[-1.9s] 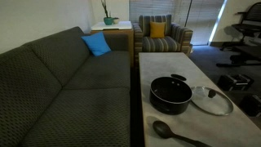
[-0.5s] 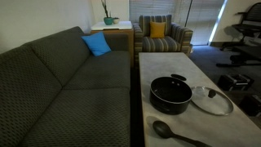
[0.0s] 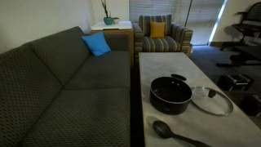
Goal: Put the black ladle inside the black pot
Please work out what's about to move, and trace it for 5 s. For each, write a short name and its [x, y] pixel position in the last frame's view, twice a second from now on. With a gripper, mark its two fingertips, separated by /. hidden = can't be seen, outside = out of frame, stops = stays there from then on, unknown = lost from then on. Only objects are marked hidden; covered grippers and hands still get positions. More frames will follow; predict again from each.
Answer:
gripper: outside outside outside [242, 48]/outside [239, 51]/outside [218, 69]/[237, 76] [205, 98]/[222, 109] [200, 102]/[216, 113] [200, 101]/[216, 112] [199, 99]/[214, 109] [188, 109]/[200, 120]

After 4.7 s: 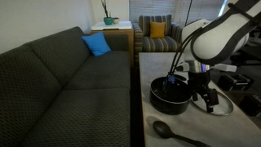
gripper: [196, 102]/[210, 112] [184, 111]/[195, 122] [179, 125]/[183, 141] [189, 119]/[193, 135] [193, 114]/[202, 127] [191, 115]/[200, 129] [187, 127]/[195, 143] [189, 132]/outside [186, 128]/[191, 143] [186, 127]/[190, 141] [184, 125]/[185, 143]

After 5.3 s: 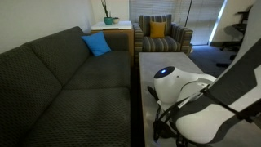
black ladle: [184, 138] [184, 138] [184, 138] [184, 138] [184, 138] [184, 137] [186, 136] [187, 135] [189, 133] [193, 130] [196, 129]
gripper: [186, 134]/outside [194, 138]/outside [196, 138]/outside [200, 139]/outside [202, 137]/outside [201, 139]/outside [201, 142]/outside [202, 143]/outside [204, 140]/[205, 145] [208, 136]/[208, 142] [212, 137]/[212, 144]

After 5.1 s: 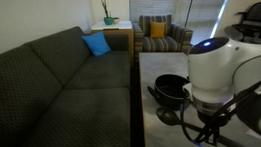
black ladle: [197, 129] [205, 118] [214, 102] [220, 93] [222, 91] [225, 92] [226, 87] [225, 75] [221, 71] [215, 77] [213, 81]
gripper: [214, 137]/[214, 144] [221, 127]/[219, 133] [228, 109]/[225, 114] [234, 96]/[230, 101] [233, 97]/[230, 102] [239, 99]/[236, 104] [246, 93]/[245, 99] [251, 72]/[252, 77] [238, 72]/[239, 76] [227, 77]/[228, 81] [227, 81]/[228, 84]

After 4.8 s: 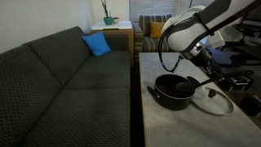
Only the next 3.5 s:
black ladle: [212, 80] [214, 81] [212, 82] [210, 83] [200, 89] [186, 91] stops
gripper: [226, 79]/[227, 83] [228, 81]/[229, 84] [226, 82]/[228, 85] [225, 81]/[226, 85] [222, 76]/[224, 82] [219, 71]/[221, 82] [215, 67]/[218, 78] [207, 53]/[207, 62]

